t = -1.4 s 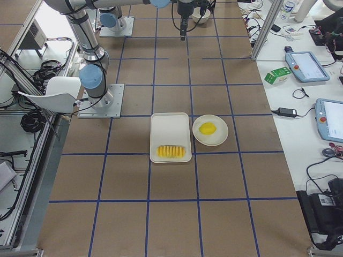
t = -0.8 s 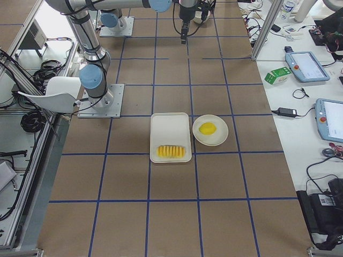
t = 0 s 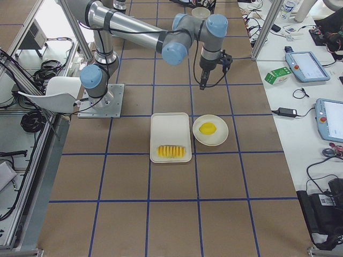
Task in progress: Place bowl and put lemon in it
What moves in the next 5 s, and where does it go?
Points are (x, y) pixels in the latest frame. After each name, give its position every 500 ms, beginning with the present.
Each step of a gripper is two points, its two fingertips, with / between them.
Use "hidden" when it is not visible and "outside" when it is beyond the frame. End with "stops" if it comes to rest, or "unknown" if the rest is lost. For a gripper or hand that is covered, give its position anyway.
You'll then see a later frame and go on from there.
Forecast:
small white bowl: (200, 16) (200, 16) (200, 16) (200, 16) (200, 16) (201, 20) (202, 24) (200, 35) (196, 51) stops
yellow lemon: (207, 128) (207, 128) (207, 128) (207, 128) (207, 128) (208, 117) (209, 104) (209, 89) (207, 73) (203, 60) (200, 51)
right gripper: (202, 89)/(202, 83) (205, 104)/(204, 97) (207, 119)/(206, 111) (209, 134)/(208, 126) (210, 135)/(208, 127) (211, 123)/(210, 115) (212, 109)/(211, 102) (212, 93)/(211, 87) (210, 77)/(210, 71) (206, 64)/(206, 59) (203, 54)/(202, 50)
left gripper: outside outside outside (199, 16)/(199, 12) (199, 14)/(199, 12) (200, 17)/(200, 15) (201, 22)/(201, 20) (199, 33)/(199, 30) (195, 48)/(195, 45) outside outside

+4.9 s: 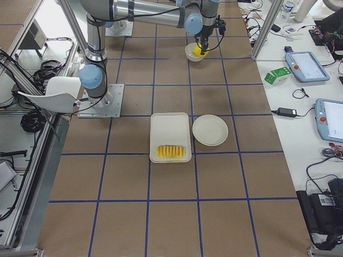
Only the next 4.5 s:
right gripper: (203, 55)/(203, 50) (202, 54)/(201, 49) (200, 54)/(200, 49) (199, 53)/(198, 49) (200, 51)/(199, 47) (199, 49)/(199, 45) (194, 48)/(194, 43) (189, 47)/(189, 42) (185, 46)/(185, 41) (181, 46)/(181, 41)

